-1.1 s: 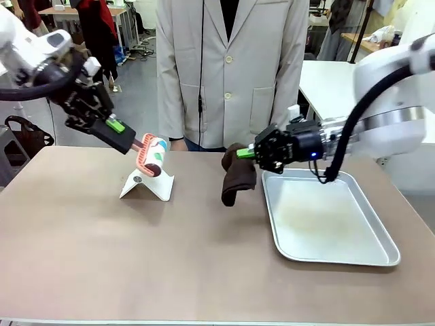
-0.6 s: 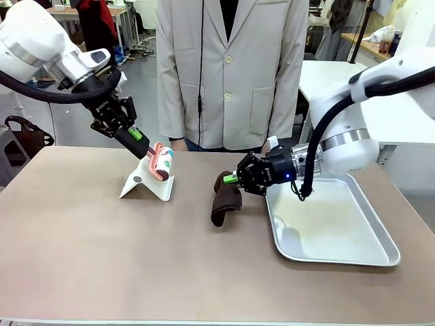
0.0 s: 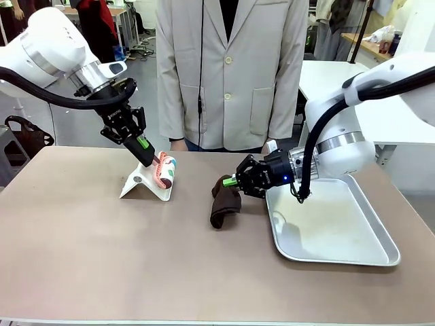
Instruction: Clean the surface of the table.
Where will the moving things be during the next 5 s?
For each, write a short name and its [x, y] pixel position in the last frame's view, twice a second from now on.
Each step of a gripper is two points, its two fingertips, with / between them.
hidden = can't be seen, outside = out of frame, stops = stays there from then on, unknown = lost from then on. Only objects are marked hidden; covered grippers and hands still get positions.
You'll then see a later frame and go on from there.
pink lint roller with black handle: [152, 161] [154, 164] [154, 164] [153, 166] [154, 168] [158, 168] [157, 168] [157, 168] [155, 168] stops
robot's left gripper: [147, 149]/[141, 152] [150, 152]/[144, 155] [149, 152]/[143, 155] [147, 154]/[141, 157] [148, 156]/[143, 159] [154, 157]/[148, 160] [153, 157]/[147, 160] [152, 157]/[146, 160] [150, 156]/[144, 159] [149, 157]/[143, 160] [148, 152]/[130, 161]
robot's right gripper: [225, 188]/[223, 185] [225, 187]/[224, 184] [225, 187]/[224, 184] [226, 192]/[225, 189] [228, 193]/[226, 190] [228, 193]/[227, 190] [229, 193]/[228, 190] [228, 193]/[227, 190] [227, 194]/[226, 191] [226, 193]/[225, 190] [230, 200]/[224, 183]

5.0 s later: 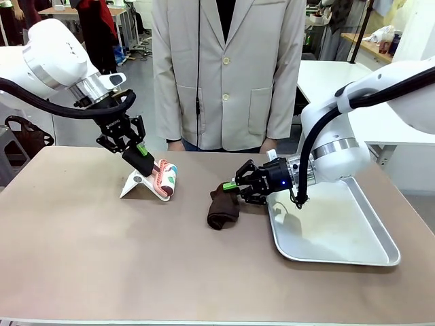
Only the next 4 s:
robot's left gripper: [148, 152]/[130, 161] [148, 149]/[124, 160] [142, 145]/[117, 158] [116, 146]/[96, 164] [77, 172]/[67, 192] [30, 164]/[41, 185] [23, 164]/[37, 185] stops
robot's right gripper: [230, 200]/[224, 183] [231, 200]/[222, 178] [237, 198]/[223, 173] [257, 196]/[237, 172] [296, 209]/[286, 175] [355, 196]/[367, 157] [357, 199]/[369, 162] stops

